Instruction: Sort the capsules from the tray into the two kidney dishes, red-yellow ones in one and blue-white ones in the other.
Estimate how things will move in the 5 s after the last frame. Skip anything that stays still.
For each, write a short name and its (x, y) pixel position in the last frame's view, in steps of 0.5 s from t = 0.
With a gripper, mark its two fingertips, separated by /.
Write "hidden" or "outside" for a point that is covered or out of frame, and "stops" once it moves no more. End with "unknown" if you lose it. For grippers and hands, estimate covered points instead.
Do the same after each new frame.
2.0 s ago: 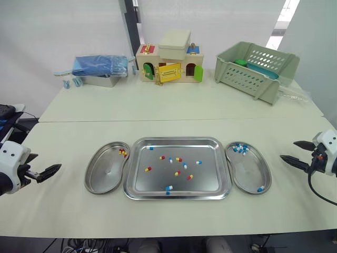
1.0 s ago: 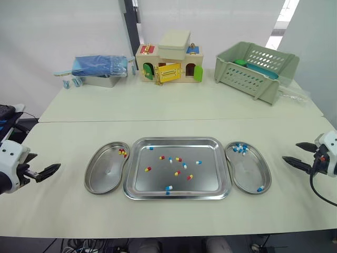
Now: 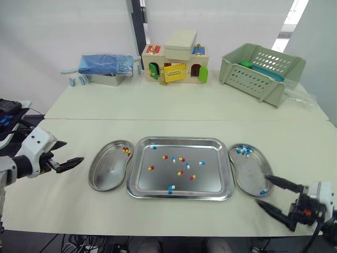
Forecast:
red-yellow capsule: (151, 168) (151, 168) (151, 168) (151, 168) (151, 168) (152, 169) (152, 170) (120, 159) (115, 160) (110, 162) hidden
left gripper: (67, 143)/(84, 158) (104, 140)/(112, 159) (144, 149)/(144, 174) (149, 156)/(148, 178) (152, 160)/(150, 180) (153, 166)/(152, 179) (153, 169)/(153, 172) (121, 157)/(122, 161) (116, 154)/(121, 165) (112, 152)/(120, 169) (117, 140)/(125, 159)
right gripper: (264, 176)/(256, 200) (241, 195)/(232, 224) (238, 199)/(228, 228) (238, 200)/(228, 229) (237, 198)/(226, 226) (237, 196)/(225, 223) (237, 196)/(225, 223) (231, 193)/(222, 223) stops

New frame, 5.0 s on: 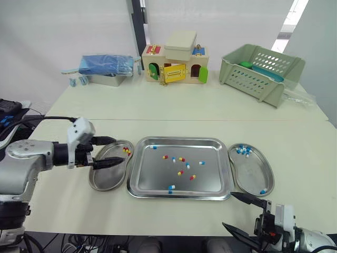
left gripper: (117, 140)/(125, 159) (111, 144)/(120, 158) (74, 151)/(87, 163) (31, 163)/(49, 175) (30, 170)/(49, 182) (83, 186)/(102, 206) (103, 198)/(128, 219) (100, 197)/(128, 214) (94, 198)/(123, 213) (91, 198)/(121, 212) (91, 198)/(120, 213)
right gripper: (230, 192)/(222, 222) (231, 192)/(223, 222) (257, 181)/(248, 207) (295, 166)/(285, 185) (305, 160)/(295, 176) (306, 156)/(296, 172) (303, 148)/(294, 165) (267, 143)/(260, 161) (180, 138)/(174, 160) (151, 139)/(148, 154) (149, 142)/(147, 153)

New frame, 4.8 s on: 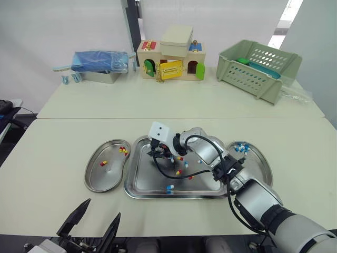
blue-white capsule: hidden hidden hidden hidden hidden (244, 178) (249, 175) (250, 173) (249, 168) (249, 162) (249, 155)
left gripper: (91, 198)/(120, 212) (91, 199)/(120, 213) (91, 199)/(120, 213) (98, 199)/(125, 216) (115, 198)/(136, 223) (132, 197)/(146, 230) (118, 179)/(133, 208) (62, 164)/(81, 185) (57, 159)/(74, 178) (96, 153)/(106, 174) (134, 148)/(138, 171)
right gripper: (149, 141)/(147, 153) (149, 143)/(147, 152) (148, 146)/(147, 151) (164, 149)/(163, 154) (203, 155)/(201, 164) (242, 162)/(240, 174) (274, 156)/(270, 173) (290, 156)/(283, 175) (282, 168)/(275, 189) (264, 181)/(255, 206) (246, 195)/(235, 223)

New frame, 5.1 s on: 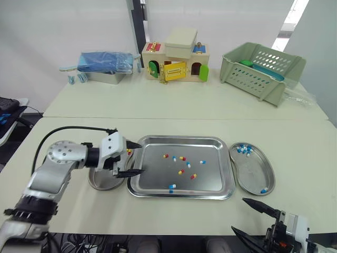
red-yellow capsule: (165, 156) (165, 156) (165, 156) hidden hidden hidden (115, 164) (113, 164) (112, 164) stops
left gripper: (142, 147)/(145, 170) (155, 149)/(158, 169) (165, 150)/(168, 165) (166, 154)/(168, 160) (147, 155)/(148, 158) (123, 156)/(124, 159) (115, 153)/(123, 165) (86, 151)/(100, 168) (35, 157)/(55, 172) (35, 167)/(55, 183) (91, 182)/(107, 208)
right gripper: (242, 198)/(231, 226) (239, 198)/(227, 225) (238, 197)/(224, 222) (238, 198)/(223, 223) (234, 197)/(222, 224) (228, 194)/(219, 225) (227, 193)/(219, 224) (248, 183)/(240, 210) (301, 160)/(289, 177) (301, 156)/(292, 174) (242, 149)/(242, 176)

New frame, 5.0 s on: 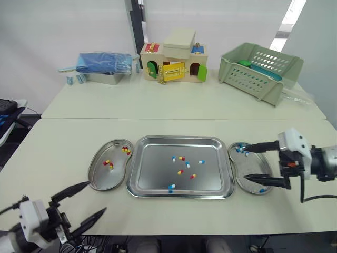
blue-white capsule: (172, 187) (171, 187) (169, 187) (169, 187) (163, 186) (154, 184) (148, 183) (150, 183) (148, 184) hidden hidden
left gripper: (91, 182)/(107, 208) (101, 189)/(119, 215) (112, 196)/(131, 223) (120, 202)/(141, 229) (118, 201)/(139, 228) (117, 201)/(138, 228) (114, 202)/(136, 228) (111, 204)/(134, 229) (110, 204)/(133, 229) (110, 204)/(133, 228) (116, 201)/(137, 228)
right gripper: (242, 149)/(242, 176) (216, 159)/(216, 181) (189, 169)/(190, 186) (168, 178)/(170, 190) (167, 181)/(168, 191) (159, 177)/(162, 187) (147, 171)/(150, 182) (140, 174)/(144, 191) (144, 174)/(147, 191) (146, 180)/(146, 183) (162, 175)/(163, 178)

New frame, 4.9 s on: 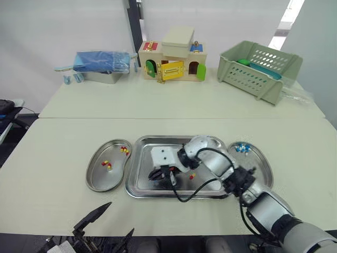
blue-white capsule: hidden hidden (245, 172) (244, 174) (241, 174) (239, 173) (239, 173) (239, 173) (242, 174) hidden hidden
left gripper: (112, 202)/(134, 228) (132, 196)/(146, 229) (137, 197)/(147, 233) (108, 178)/(122, 205) (55, 166)/(75, 185) (29, 162)/(49, 176) (51, 157)/(67, 173) (84, 162)/(99, 182) (103, 179)/(123, 202) (110, 193)/(134, 215) (111, 196)/(136, 217)
right gripper: (148, 176)/(149, 179) (218, 169)/(219, 172) (246, 167)/(244, 172) (266, 159)/(259, 177) (290, 164)/(281, 181) (306, 168)/(296, 184) (303, 171)/(293, 189) (274, 157)/(267, 180) (212, 149)/(204, 172) (176, 151)/(171, 167) (169, 155)/(167, 164)

